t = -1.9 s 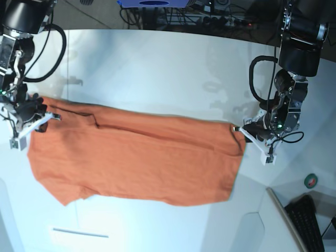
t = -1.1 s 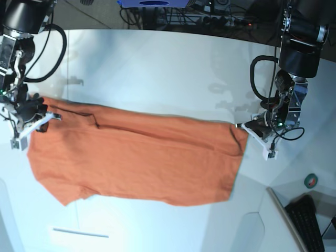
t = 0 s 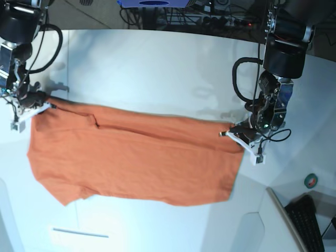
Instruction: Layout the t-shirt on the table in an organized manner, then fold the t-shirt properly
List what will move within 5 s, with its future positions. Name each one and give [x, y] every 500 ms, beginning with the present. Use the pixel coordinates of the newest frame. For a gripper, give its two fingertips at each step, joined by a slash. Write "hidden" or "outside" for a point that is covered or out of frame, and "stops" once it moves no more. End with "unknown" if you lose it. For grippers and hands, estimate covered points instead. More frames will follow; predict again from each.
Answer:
orange t-shirt: [133, 155] [139, 140] [149, 110] [149, 102] [149, 98] [147, 96] stops
robot's left gripper: [239, 142]/[239, 142] [253, 119]/[253, 119] [271, 89]/[271, 89] [272, 83]/[272, 83] [271, 77]/[271, 77] [282, 90]/[282, 90] [298, 96]/[298, 96] [309, 95]/[285, 98] [311, 95]/[284, 99] [310, 110]/[283, 116] [283, 144]/[256, 149]
robot's right gripper: [40, 112]/[40, 112] [38, 96]/[37, 96] [40, 69]/[40, 69] [45, 54]/[44, 54] [47, 50]/[46, 50] [44, 54]/[44, 54] [28, 144]/[28, 144] [58, 164]/[44, 159] [65, 155]/[47, 149] [59, 148]/[56, 148] [61, 147]/[60, 147]

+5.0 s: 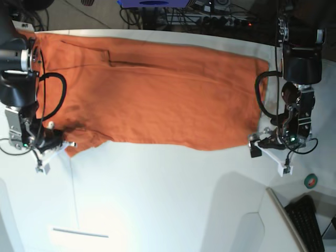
robot's left gripper: [283, 144]/[256, 149] [258, 141]/[234, 144] [245, 141]/[243, 141] [252, 126]/[249, 125] [232, 106]/[226, 98] [242, 108]/[229, 89] [259, 129]/[259, 129] [239, 121]/[239, 121] [224, 99]/[224, 99] [240, 107]/[240, 107] [224, 92]/[224, 92]
robot's right gripper: [61, 147]/[60, 147] [59, 155]/[59, 154] [60, 151]/[59, 151] [60, 151]/[60, 151] [60, 151]/[59, 151] [60, 151]/[59, 151] [60, 151]/[60, 151] [60, 151]/[60, 151] [60, 149]/[59, 149] stops

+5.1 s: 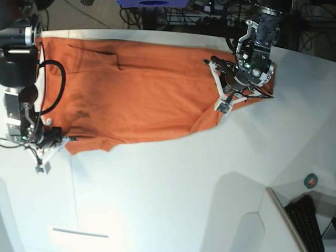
orange t-shirt: [145, 91] [145, 91] [145, 91] [145, 91] [145, 91] [145, 91] [145, 91] [145, 91] [145, 91] [148, 93] [152, 96]
robot's left gripper: [221, 88]/[221, 88] [223, 100]/[223, 100] [229, 89]/[229, 89] [227, 93]/[227, 93] [263, 102]/[239, 92] [247, 99]/[232, 94] [232, 96]/[218, 90] [231, 94]/[225, 91] [236, 91]/[231, 89] [240, 107]/[239, 107] [254, 132]/[253, 132]
robot's right gripper: [60, 147]/[59, 147] [60, 146]/[60, 146] [60, 146]/[60, 146] [60, 146]/[60, 146] [61, 146]/[60, 146] [60, 145]/[60, 145] [60, 145]/[60, 145] [60, 145]/[59, 145] [60, 145]/[60, 145] [60, 145]/[59, 145] [59, 156]/[59, 156]

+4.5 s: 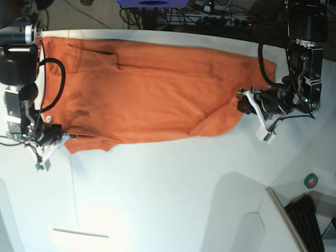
orange t-shirt: [148, 93] [152, 96] [157, 100] [161, 103] [161, 103] [161, 103] [161, 103] [161, 103] [162, 106] stops
robot's left gripper: [240, 107]/[239, 107] [254, 132]/[253, 132] [258, 139]/[257, 139] [254, 135]/[253, 135] [255, 135]/[254, 134] [255, 135]/[254, 134] [255, 135]/[254, 134] [256, 135]/[255, 135] [258, 136]/[257, 136] [262, 140]/[261, 140] [292, 158]/[272, 150]
robot's right gripper: [60, 145]/[59, 145] [59, 156]/[59, 156] [58, 165]/[57, 165] [84, 164]/[64, 165] [85, 166]/[66, 166] [82, 165]/[69, 165] [84, 158]/[74, 158] [81, 164]/[80, 164] [85, 172]/[84, 172] [85, 169]/[84, 169] [85, 165]/[85, 165]

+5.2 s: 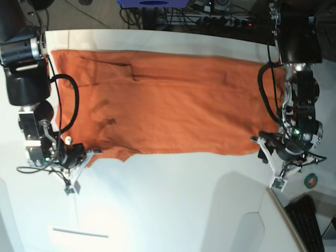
orange t-shirt: [163, 106] [162, 104] [160, 103] [158, 100] [156, 98] stops
robot's left gripper: [284, 166]/[267, 160] [240, 111]/[240, 111] [227, 98]/[227, 98] [224, 94]/[224, 94] [268, 133]/[268, 133] [286, 159]/[262, 160] [268, 148]/[244, 151] [265, 150]/[245, 153] [255, 152]/[246, 153] [243, 149]/[242, 149] [255, 146]/[254, 146]
robot's right gripper: [85, 165]/[84, 165] [76, 165]/[76, 165] [74, 159]/[74, 159] [66, 158]/[65, 158] [67, 156]/[66, 156] [67, 155]/[66, 155] [67, 153]/[67, 153] [68, 149]/[67, 149] [68, 149]/[67, 149] [67, 152]/[66, 152] [67, 157]/[66, 157]

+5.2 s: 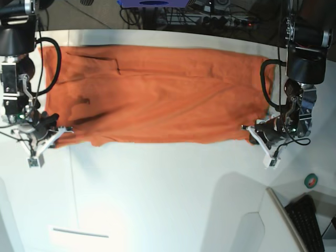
orange t-shirt: [156, 96] [156, 101] [156, 101] [156, 94] [156, 90] [155, 84] [154, 82] [154, 81] [154, 81] [153, 84] [149, 98]
robot's left gripper: [253, 141]/[252, 141] [265, 151]/[264, 151] [264, 151]/[264, 151] [263, 133]/[262, 132] [262, 122]/[261, 121] [263, 113]/[262, 112] [260, 98]/[260, 98] [261, 99]/[260, 98] [274, 114]/[254, 100] [254, 95]/[254, 95] [244, 101]/[244, 101]
robot's right gripper: [54, 149]/[53, 149] [52, 160]/[52, 160] [63, 157]/[62, 157] [65, 139]/[64, 139] [63, 114]/[63, 114] [53, 104]/[53, 104] [59, 98]/[58, 98] [58, 93]/[58, 93] [52, 102]/[40, 101] [51, 108]/[51, 108] [57, 104]/[57, 104]

